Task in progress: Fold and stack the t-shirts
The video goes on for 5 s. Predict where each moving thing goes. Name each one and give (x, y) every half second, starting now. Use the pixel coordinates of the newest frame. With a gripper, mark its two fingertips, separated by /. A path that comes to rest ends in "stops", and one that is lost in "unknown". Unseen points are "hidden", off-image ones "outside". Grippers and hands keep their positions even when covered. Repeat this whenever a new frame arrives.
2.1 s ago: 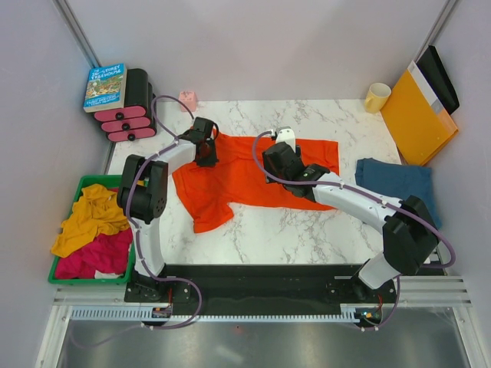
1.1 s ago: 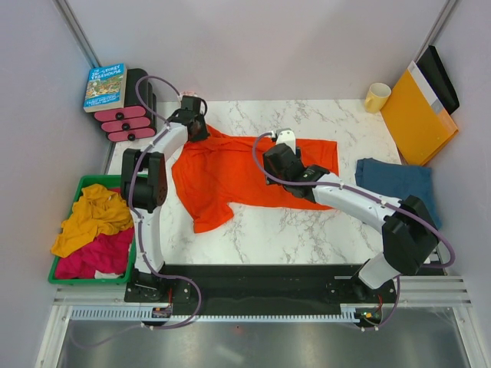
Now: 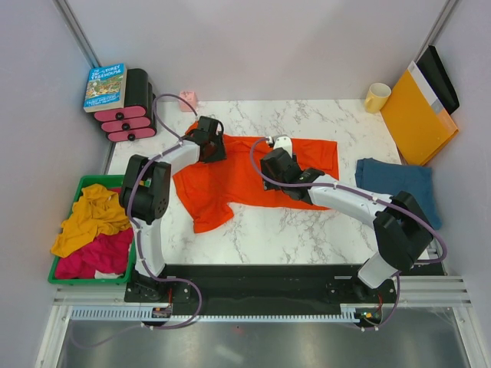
robot's left gripper: (215, 160)/(224, 158) (212, 144)/(220, 142) (191, 139)/(199, 136) (212, 141)/(221, 139) (218, 160)/(224, 159) (219, 154)/(226, 153) (216, 154)/(220, 153) (218, 155)/(218, 155) (220, 162)/(220, 162) (223, 176)/(223, 176) (226, 184)/(229, 184)
robot's right gripper: (267, 180)/(284, 177) (268, 181)/(285, 177) (268, 180)/(286, 177) (268, 181)/(285, 178) (270, 183)/(287, 180) (271, 185)/(288, 182) stops

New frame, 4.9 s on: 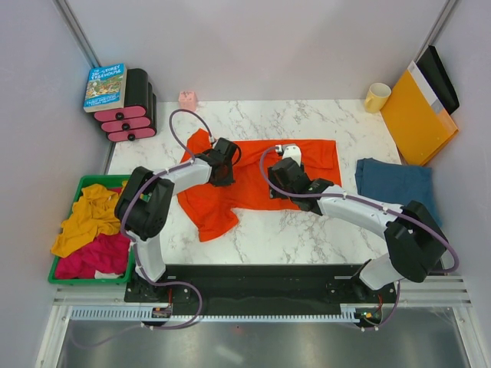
robot's left gripper: (227, 184)/(227, 184) (222, 164)/(232, 162) (208, 155)/(214, 153) (211, 150)/(217, 148) (206, 150)/(211, 148) (209, 143)/(216, 140) (213, 153)/(217, 151) (214, 151)/(218, 149) (210, 150)/(214, 147) (202, 143)/(208, 140) (207, 198)/(212, 197)
robot's right gripper: (272, 188)/(289, 185) (289, 158)/(293, 158) (306, 155)/(306, 155) (309, 151)/(309, 151) (314, 151)/(314, 151) (306, 134)/(312, 137) (313, 146)/(313, 146) (316, 141)/(317, 142) (322, 138)/(323, 139) (305, 129)/(315, 134) (302, 158)/(314, 160)

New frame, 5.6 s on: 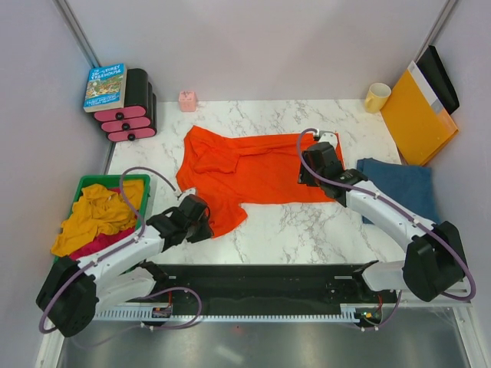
robot's left gripper: (207, 234)/(212, 233) (210, 236)/(214, 234) (209, 234)/(209, 234) (205, 224)/(205, 224) (204, 223)/(204, 223) (204, 222)/(204, 222) (203, 208)/(203, 208) (195, 217)/(195, 217) (195, 211)/(195, 211) (189, 181)/(189, 181) (189, 166)/(189, 166)
robot's right gripper: (300, 174)/(313, 175) (300, 177)/(313, 178) (307, 188)/(319, 190) (328, 194)/(338, 198) (341, 194)/(351, 198) (347, 196)/(347, 196) (336, 190)/(336, 190) (346, 203)/(346, 203) (346, 198)/(346, 198) (350, 184)/(350, 184) (349, 176)/(349, 176)

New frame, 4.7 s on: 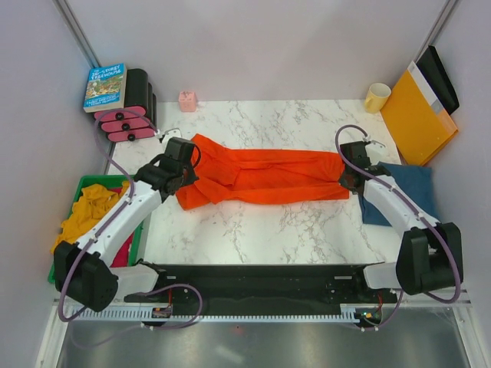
orange t-shirt: (261, 175) (261, 171) (262, 168) (263, 167) (263, 167) (262, 166) (262, 166) (262, 166) (262, 169) (262, 178) (262, 187)
robot's left gripper: (189, 176)/(189, 176) (189, 160)/(189, 160) (187, 152)/(187, 152) (187, 148)/(187, 148) (191, 142)/(191, 142) (193, 146)/(193, 146) (186, 142)/(199, 137) (203, 168)/(207, 167) (208, 188)/(210, 187) (200, 213)/(202, 212) (199, 198)/(207, 195)
robot's right gripper: (350, 183)/(350, 183) (350, 171)/(350, 171) (355, 168)/(355, 168) (353, 165)/(353, 165) (348, 157)/(348, 157) (344, 158)/(344, 158) (331, 141)/(348, 149) (324, 168)/(324, 168) (322, 177)/(322, 177) (325, 201)/(325, 201) (305, 171)/(315, 173)

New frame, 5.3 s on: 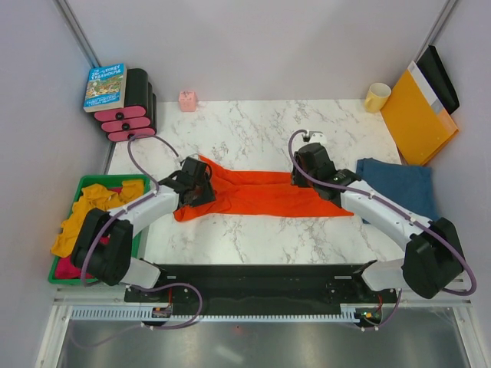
robot's left gripper: (204, 201)/(214, 198) (205, 178)/(215, 175) (199, 182)/(209, 179) (199, 186)/(209, 183) (200, 182)/(207, 179) (204, 177)/(204, 177) (210, 166)/(210, 166) (219, 159)/(223, 157) (205, 156)/(215, 151) (201, 190)/(201, 190) (202, 200)/(202, 200)
robot's right gripper: (292, 175)/(301, 176) (290, 185)/(299, 184) (291, 187)/(300, 186) (293, 190)/(301, 189) (292, 190)/(301, 190) (292, 191)/(300, 191) (292, 192)/(300, 192) (294, 195)/(302, 195) (284, 191)/(285, 191) (231, 187)/(231, 187) (217, 198)/(217, 198)

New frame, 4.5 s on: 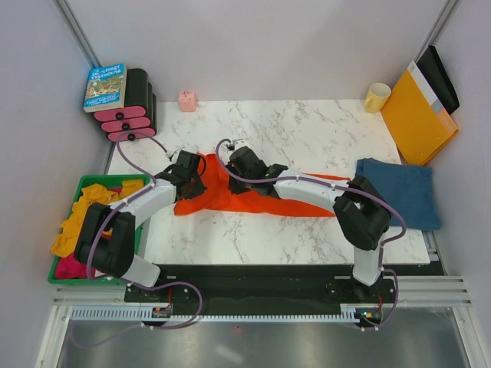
orange t-shirt: (262, 189) (262, 189) (261, 192) (261, 192) (261, 192) (262, 192) (262, 192) (262, 190) (260, 194) (258, 199) (258, 199)
robot's left gripper: (201, 191)/(201, 191) (202, 200)/(202, 200) (200, 204)/(200, 204) (198, 206)/(198, 206) (193, 205)/(201, 202) (205, 193)/(209, 191) (211, 190)/(213, 189) (217, 175)/(219, 174) (234, 151)/(236, 150) (247, 146)/(249, 145) (223, 136)/(227, 134)
robot's right gripper: (230, 187)/(230, 187) (217, 198)/(217, 198) (221, 185)/(221, 185) (238, 165)/(238, 165) (256, 152)/(272, 152) (297, 175)/(297, 175) (311, 190)/(311, 190) (306, 199)/(306, 199) (282, 226)/(282, 226) (256, 234)/(256, 234) (262, 150)/(262, 150)

